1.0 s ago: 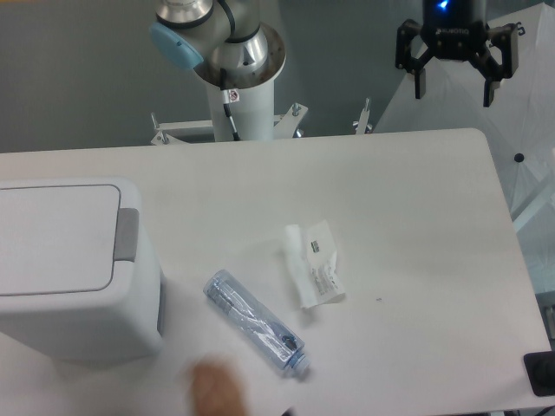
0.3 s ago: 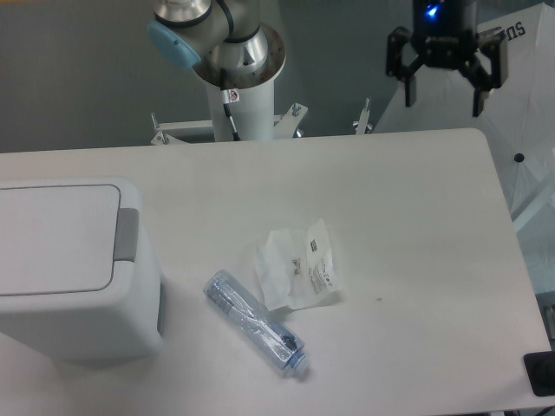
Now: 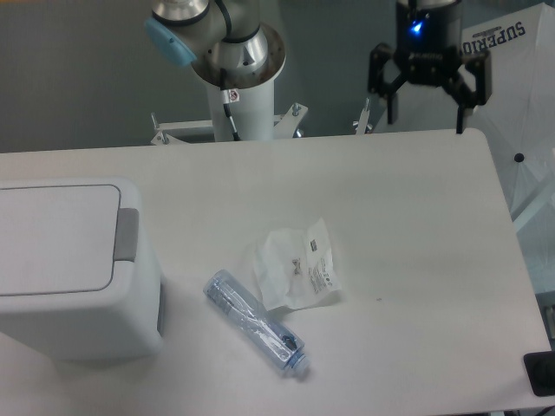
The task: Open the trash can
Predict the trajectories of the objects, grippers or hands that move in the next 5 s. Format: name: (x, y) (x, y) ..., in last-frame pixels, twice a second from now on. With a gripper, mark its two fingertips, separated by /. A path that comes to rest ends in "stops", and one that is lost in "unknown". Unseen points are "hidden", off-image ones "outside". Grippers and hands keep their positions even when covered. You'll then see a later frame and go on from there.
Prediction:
gripper: (462, 127)/(399, 118) (408, 161)/(341, 159) (332, 206)/(265, 208) (283, 229)/(217, 228) (238, 240)/(172, 238) (220, 239)/(153, 235) (213, 240)/(146, 234) (208, 241)/(141, 235) stops

